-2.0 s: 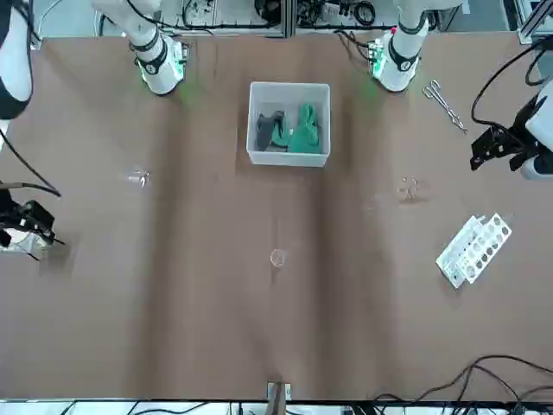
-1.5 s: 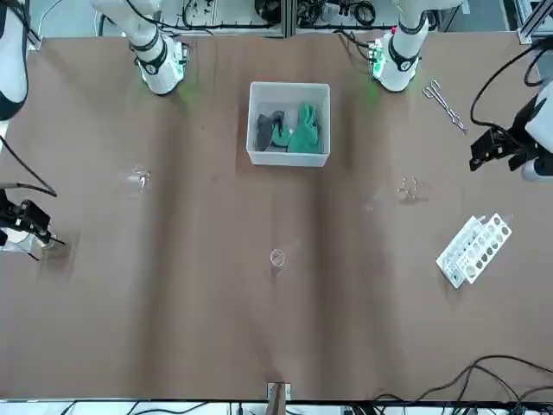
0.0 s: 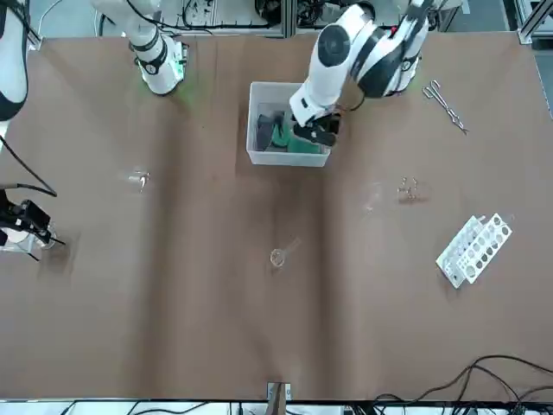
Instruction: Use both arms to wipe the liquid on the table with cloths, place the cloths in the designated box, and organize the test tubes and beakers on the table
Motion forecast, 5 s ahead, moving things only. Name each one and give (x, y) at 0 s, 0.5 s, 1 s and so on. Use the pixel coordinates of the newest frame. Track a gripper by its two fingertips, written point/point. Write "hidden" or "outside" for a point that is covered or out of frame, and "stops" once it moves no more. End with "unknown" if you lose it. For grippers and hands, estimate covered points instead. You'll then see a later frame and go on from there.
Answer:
green cloth: (304, 132) (304, 132) (304, 132) (304, 132) (304, 133) (315, 137) (342, 154) (371, 174) (362, 181) (360, 179) (391, 169)
left gripper: (50, 237)/(37, 244) (50, 237)/(37, 244) (50, 237)/(37, 244) (51, 237)/(38, 244) (52, 237)/(39, 244) (52, 237)/(39, 244) (52, 237)/(39, 244) (53, 236)/(40, 244) (56, 235)/(44, 243) (90, 233)/(79, 238) (156, 209)/(138, 217)
right gripper: (296, 137)/(316, 143) (291, 132)/(312, 137) (289, 138)/(310, 143) (292, 143)/(310, 145) (301, 144)/(306, 145) (313, 146)/(318, 148) (344, 157)/(348, 161) (374, 170)/(375, 175) (364, 182)/(365, 187) (361, 181)/(363, 186) (394, 174)/(394, 179)

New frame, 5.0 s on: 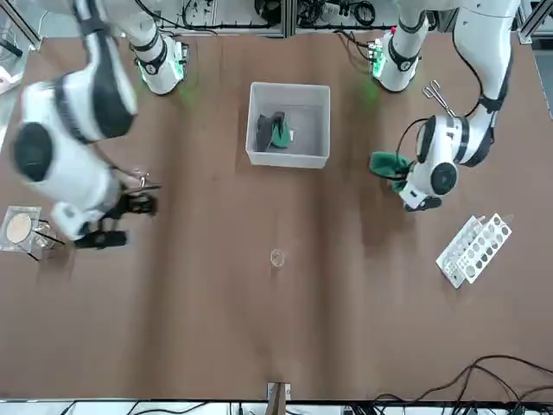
green cloth: (391, 169) (418, 165) (422, 169) (398, 185) (364, 203) (388, 194) (410, 185) (417, 180) (380, 193) (344, 206) (327, 185)
gray and green cloth: (272, 131) (272, 131) (272, 131) (272, 131) (273, 132) (275, 133) (277, 132) (268, 135) (220, 168) (171, 201) (156, 201)
left gripper: (156, 209)/(138, 217) (228, 169)/(208, 177) (279, 129)/(262, 134) (280, 136)/(265, 142) (283, 137)/(268, 144) (281, 139)/(272, 143) (280, 138)/(276, 140) (270, 135)/(266, 137) (222, 169)/(218, 171) (175, 202)/(170, 206) (159, 201)/(156, 205)
right gripper: (394, 174)/(394, 179) (422, 169)/(421, 174) (424, 176)/(424, 181) (392, 193)/(394, 199) (359, 201)/(361, 206) (386, 197)/(387, 202) (412, 192)/(410, 197) (418, 186)/(417, 191) (378, 199)/(379, 204) (338, 213)/(341, 217) (327, 183)/(331, 187)

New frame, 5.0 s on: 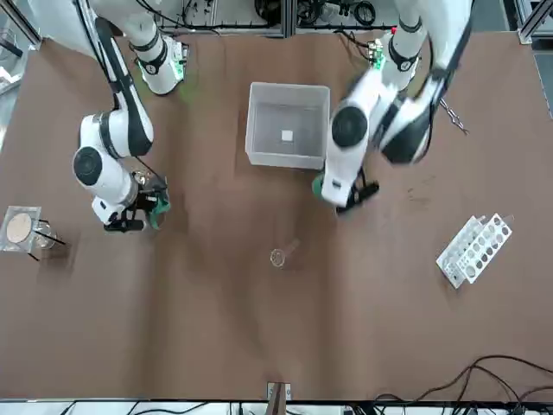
green cloth: (327, 185) (319, 149) (311, 134) (307, 136) stops
gray and green cloth: (156, 201) (153, 187) (137, 182) (138, 197) (160, 195) (165, 179) (146, 174) (143, 186) (173, 183) (166, 184) (139, 201)
left gripper: (159, 201)/(156, 205) (155, 186)/(152, 190) (139, 181)/(136, 184) (140, 193)/(137, 198) (165, 191)/(161, 194) (169, 174)/(166, 178) (148, 173)/(145, 177) (145, 181)/(143, 185) (176, 179)/(174, 183) (167, 181)/(165, 186) (139, 197)/(137, 201)
right gripper: (327, 183)/(331, 187) (317, 148)/(322, 150) (305, 130)/(321, 130) (306, 157)/(324, 161) (300, 210)/(312, 218) (290, 239)/(300, 246) (288, 238)/(299, 245) (287, 238)/(298, 245) (288, 238)/(299, 245) (288, 237)/(298, 243) (291, 227)/(300, 234)

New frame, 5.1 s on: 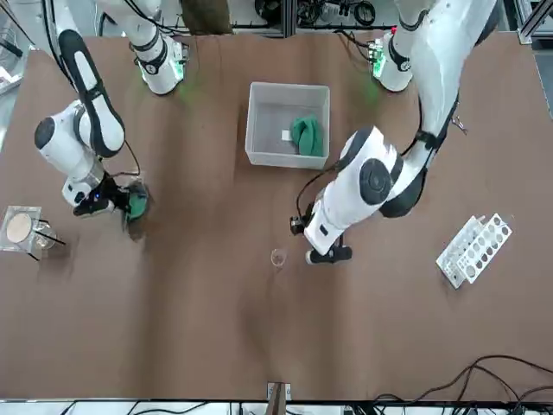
gray and green cloth: (134, 204) (165, 191) (196, 179) (225, 161) (252, 135) (279, 109) (279, 131) stops
left gripper: (134, 200)/(131, 204) (165, 189)/(162, 193) (196, 178)/(193, 182) (226, 160)/(223, 164) (255, 132)/(251, 136) (283, 105)/(279, 108) (287, 119)/(269, 132) (275, 156)/(257, 173) (266, 208)/(245, 229) (263, 218)/(252, 248) (264, 217)/(259, 251)
right gripper: (291, 225)/(301, 232) (349, 228)/(359, 235) (407, 231)/(417, 238) (452, 229)/(463, 235) (480, 218)/(489, 223) (507, 207)/(516, 212) (508, 212)/(517, 216) (507, 214)/(516, 218) (508, 213)/(518, 217) (503, 216)/(513, 220) (503, 217)/(511, 217)

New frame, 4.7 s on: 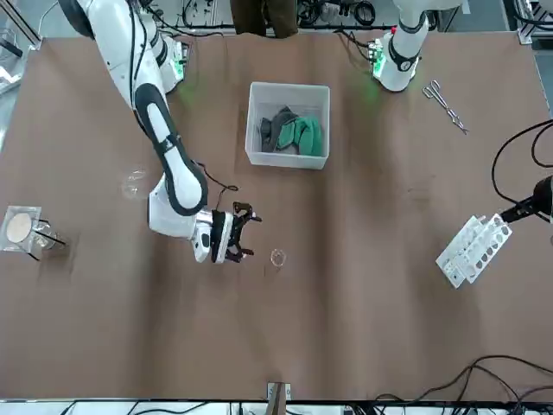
small clear glass beaker: (278, 258) (278, 258) (278, 258) (278, 258) (278, 258) (278, 258) (277, 256) (273, 260) (259, 273) (239, 288) (200, 297)
left gripper: (261, 220)/(253, 253) (266, 216)/(262, 250) (270, 221)/(267, 255) (273, 231)/(269, 265) (276, 242)/(270, 275) (283, 241)/(278, 273) (284, 245)/(281, 267) (281, 255)/(278, 270) (268, 269)/(264, 283) (249, 284)/(243, 299) (211, 293)/(206, 307)
right gripper: (500, 217)/(510, 221) (505, 217)/(512, 214) (504, 202)/(509, 196) (499, 178)/(504, 171) (493, 153)/(499, 145) (488, 159)/(494, 151) (484, 162)/(490, 155) (476, 163)/(482, 155) stops

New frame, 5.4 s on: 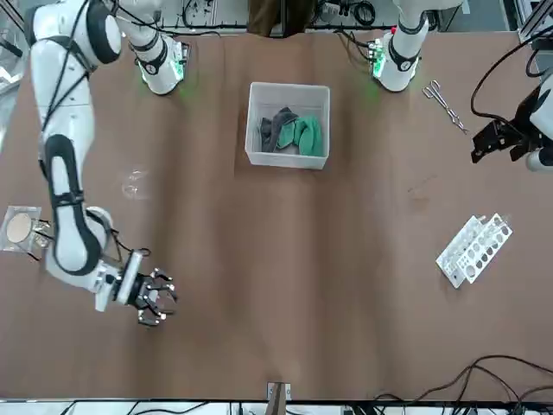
small clear glass beaker: (166, 303) (120, 278) (81, 258) (41, 238) (16, 225) (13, 222) (9, 219) stops
left gripper: (177, 298)/(172, 313) (133, 271)/(130, 288) (97, 252)/(93, 269) (60, 233)/(55, 249) (35, 221)/(30, 236) (29, 217)/(23, 232) (22, 214)/(17, 228) (24, 214)/(17, 229) (29, 213)/(20, 231) (24, 202)/(12, 220) (19, 191)/(5, 210)

